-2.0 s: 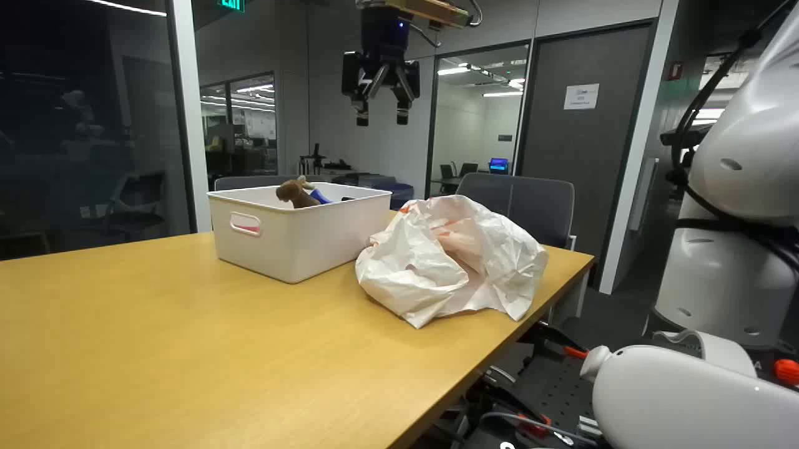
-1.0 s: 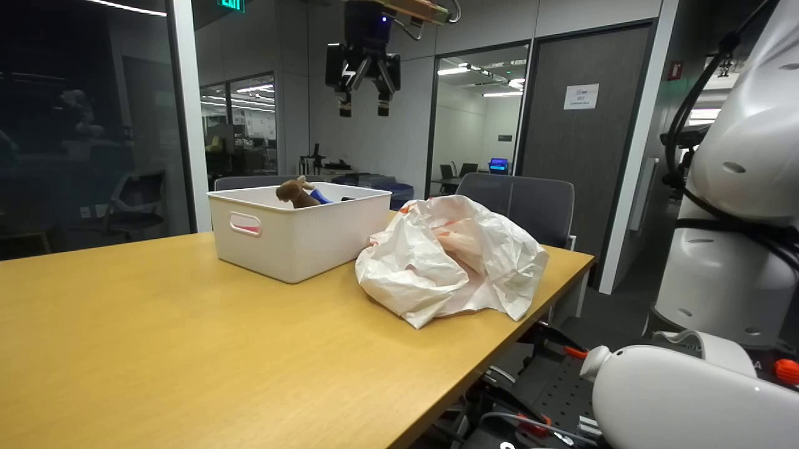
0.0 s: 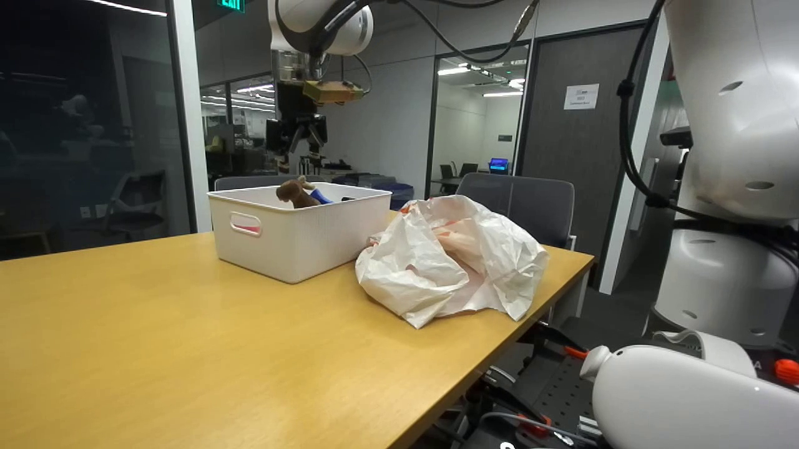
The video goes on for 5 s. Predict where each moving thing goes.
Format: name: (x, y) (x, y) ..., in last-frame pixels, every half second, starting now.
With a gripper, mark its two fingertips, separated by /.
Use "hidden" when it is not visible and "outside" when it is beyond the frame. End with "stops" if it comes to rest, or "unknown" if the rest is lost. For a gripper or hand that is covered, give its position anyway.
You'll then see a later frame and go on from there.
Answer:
brown plush moose: (310, 210) (310, 210) (310, 211) (309, 210) (308, 196) (323, 130) (370, 97) (439, 131) (483, 193) (475, 234) (474, 249)
gripper: (314, 164)/(287, 172) (305, 179)/(280, 191) (300, 186)/(283, 196) (296, 189)/(291, 192) (297, 164)/(294, 166) (309, 96)/(305, 97) (358, 56)/(353, 57) (431, 69)/(426, 70) (470, 150)/(465, 150) (451, 191)/(446, 191) (458, 213)/(453, 213)

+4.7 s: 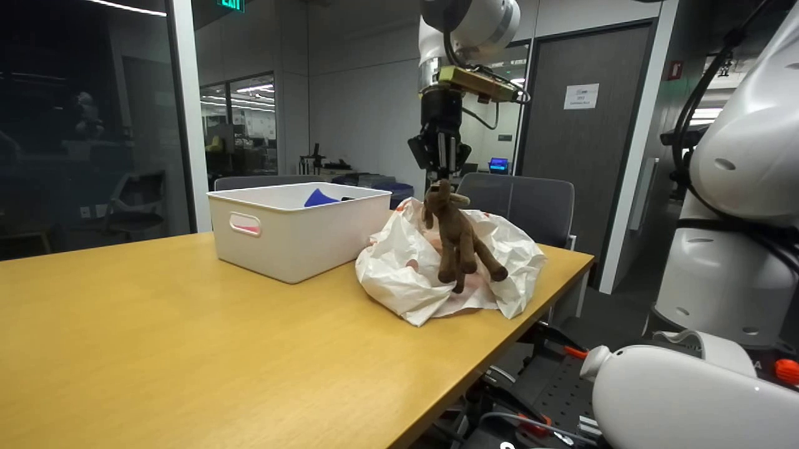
brown plush moose: (459, 239) (487, 258) (494, 263) (498, 267) (484, 257) (470, 246) stops
white plastic bag with orange print: (449, 262) (460, 265) (465, 269) (470, 272) (466, 264) (458, 254) stops
gripper: (444, 195)/(439, 194) (470, 222)/(466, 223) (461, 232)/(458, 233) (467, 240)/(463, 240) (448, 239)/(444, 241) (440, 225)/(433, 228) (448, 194)/(424, 207) (416, 148)/(382, 159) (438, 177)/(402, 187) (456, 214)/(421, 223) (445, 234)/(414, 241)

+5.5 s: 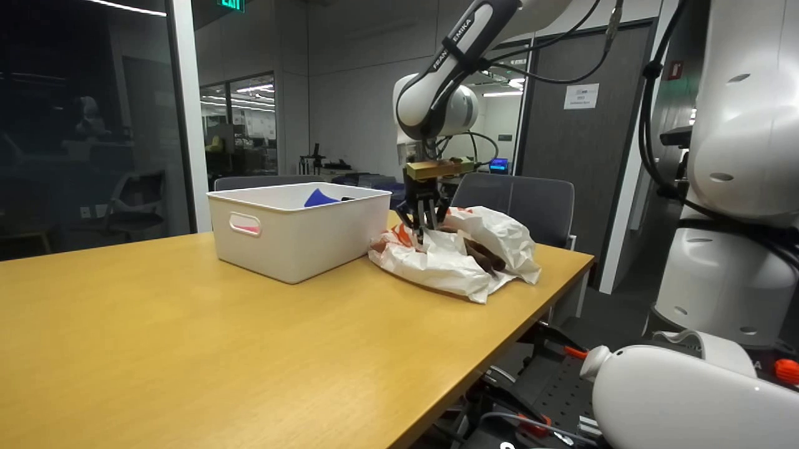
white plastic bag with orange print: (456, 253) (456, 244) (454, 231) (454, 235) (456, 243) stops
gripper: (432, 241)/(422, 243) (420, 217)/(419, 217) (417, 169)/(417, 169) (415, 192)/(414, 192) (437, 189)/(423, 192) (410, 150)/(380, 157) (367, 145)/(338, 150) (352, 169)/(328, 175) (345, 192)/(323, 199) (348, 212)/(328, 219) (339, 215)/(331, 218)

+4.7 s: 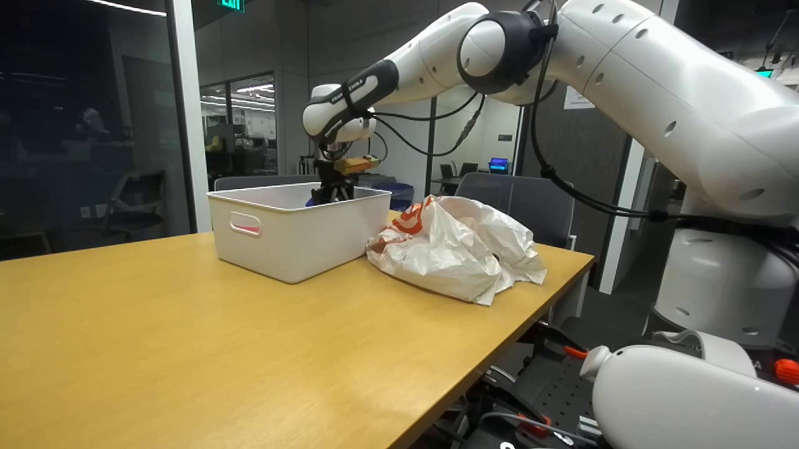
blue sponge: (323, 206) (327, 195) (336, 163) (366, 155) (419, 183) (472, 211) (484, 233) (471, 242) hidden hidden hidden
gripper: (345, 217)/(329, 223) (335, 209)/(331, 210) (335, 169)/(332, 170) (370, 139)/(366, 140) (451, 145)/(447, 147) (505, 205)/(500, 208) (487, 248)/(483, 250) (462, 243)/(455, 246) (493, 223)/(469, 237) (478, 153)/(452, 169) (391, 94)/(361, 103)

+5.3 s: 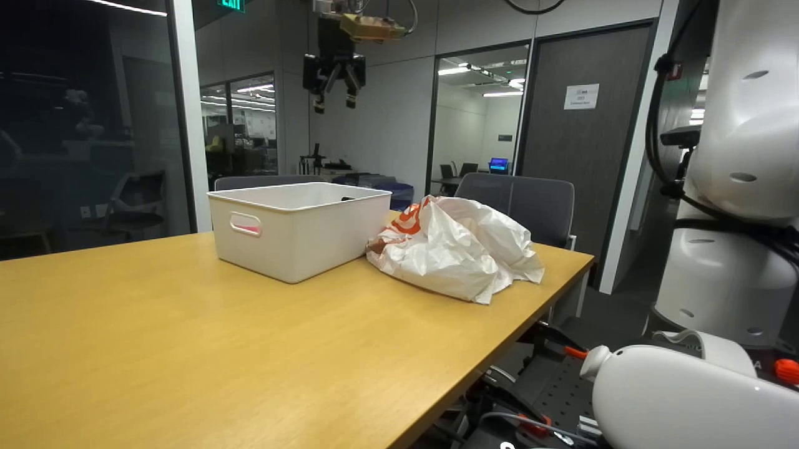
peach cloth: hidden hidden hidden hidden hidden hidden hidden (303, 210) (318, 161) (333, 112) (380, 82)
gripper: (350, 107)/(322, 113) (311, 159)/(282, 161) (316, 194)/(289, 198) (319, 217)/(292, 224) (321, 224)/(296, 231) (312, 224)/(303, 227) (309, 222)/(306, 222) (309, 190)/(307, 191) (309, 122)/(306, 123) (336, 68)/(333, 69) (382, 33)/(379, 35)

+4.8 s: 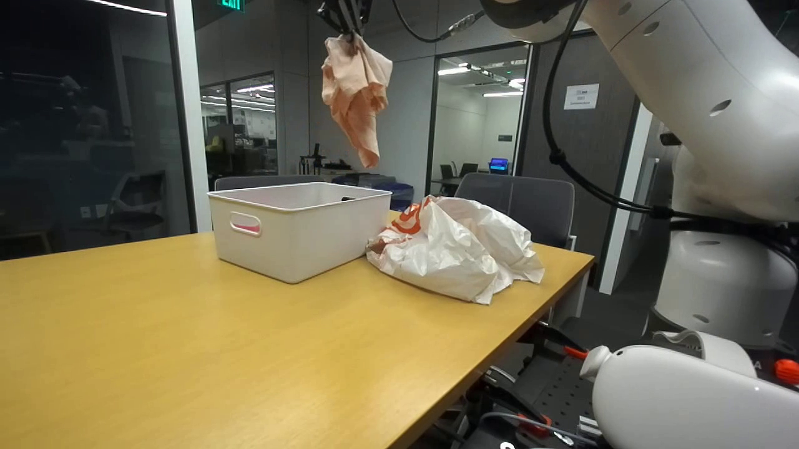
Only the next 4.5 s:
peach cloth: (356, 92) (410, 76) (435, 108) (448, 151) (479, 191) (506, 247) (519, 262) (501, 253) (482, 253) (470, 246)
gripper: (362, 47)/(359, 49) (417, 18)/(413, 21) (441, 54)/(437, 56) (449, 106)/(445, 108) (483, 158)/(479, 160) (516, 220)/(512, 223) (530, 242)/(527, 244) (491, 232)/(488, 234) (462, 242)/(458, 244) (444, 227)/(441, 229)

